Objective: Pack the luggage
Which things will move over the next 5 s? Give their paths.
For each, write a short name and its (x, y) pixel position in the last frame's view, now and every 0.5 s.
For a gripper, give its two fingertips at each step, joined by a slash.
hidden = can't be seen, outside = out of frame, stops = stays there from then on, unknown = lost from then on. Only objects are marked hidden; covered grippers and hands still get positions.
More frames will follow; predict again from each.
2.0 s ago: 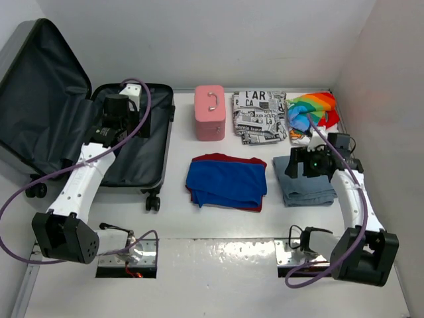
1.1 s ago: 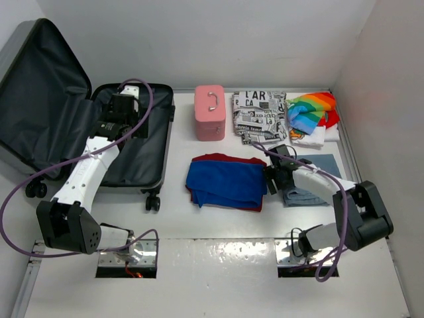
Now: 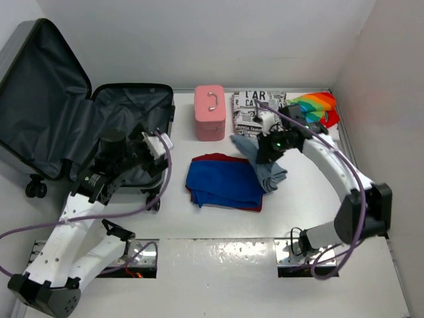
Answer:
folded grey-blue jeans: (261, 163) (253, 168) (247, 170) (245, 170) (244, 169) (243, 169) (243, 169) (240, 160) (200, 123) (102, 93) (107, 118)
robot's left gripper: (155, 134)/(169, 158) (190, 154)/(183, 178) (229, 181)/(213, 200) (238, 182)/(222, 200) (242, 176)/(228, 193) (239, 170)/(226, 184) (239, 170)/(233, 177) (239, 150)/(238, 159) (188, 103)/(195, 110) (84, 87)/(94, 90) (130, 120)/(136, 124)
robot's right gripper: (258, 162)/(259, 161) (234, 170)/(236, 170) (225, 167)/(227, 167) (222, 168)/(224, 168) (222, 167)/(224, 167) (221, 167)/(223, 167) (221, 166)/(223, 166) (224, 129)/(240, 132) (265, 101)/(278, 112) (262, 110)/(274, 121) (258, 115)/(270, 125)

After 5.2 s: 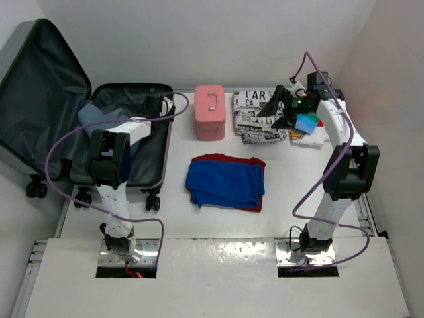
folded grey-blue jeans: (109, 129) (120, 135) (132, 142) (141, 147) (141, 147) (143, 146) (141, 135) (137, 126) stops
open dark suitcase: (83, 119) (86, 121) (89, 123) stops
robot's left gripper: (142, 125)/(149, 129) (157, 132)/(167, 146) (121, 100)/(143, 106) (126, 143)/(141, 140) (111, 153)/(130, 147) (109, 155)/(127, 151) (126, 127)/(126, 127) (121, 114)/(121, 114) (122, 122)/(139, 127) (177, 125)/(189, 142) (162, 127)/(180, 133)
robot's right gripper: (259, 116)/(272, 126) (258, 116)/(271, 126) (254, 118)/(267, 127) (246, 123)/(259, 129) (247, 123)/(260, 130) (246, 124)/(259, 130) (246, 125)/(259, 131) (247, 127)/(261, 132) (248, 131)/(262, 134) (264, 155)/(281, 158) (250, 180)/(269, 186)

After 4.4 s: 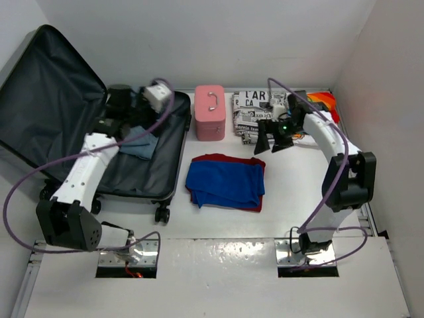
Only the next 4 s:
blue and red garment: (227, 182) (226, 182) (226, 182) (226, 181) (226, 180) (225, 178) (227, 176) (231, 174) (234, 173)
robot's left gripper: (156, 110)/(171, 125) (167, 130)/(185, 138) (158, 125)/(177, 129) (152, 127)/(171, 129) (153, 134)/(172, 136) (153, 132)/(172, 135) (156, 129)/(175, 133) (166, 129)/(184, 135) (166, 129)/(183, 135)
robot's right gripper: (256, 153)/(272, 152) (251, 180)/(270, 187) (248, 181)/(268, 187) (255, 182)/(256, 183) (250, 159)/(252, 159) (207, 174)/(226, 175) (240, 140)/(251, 145) (249, 161)/(258, 170) (245, 164)/(258, 176)

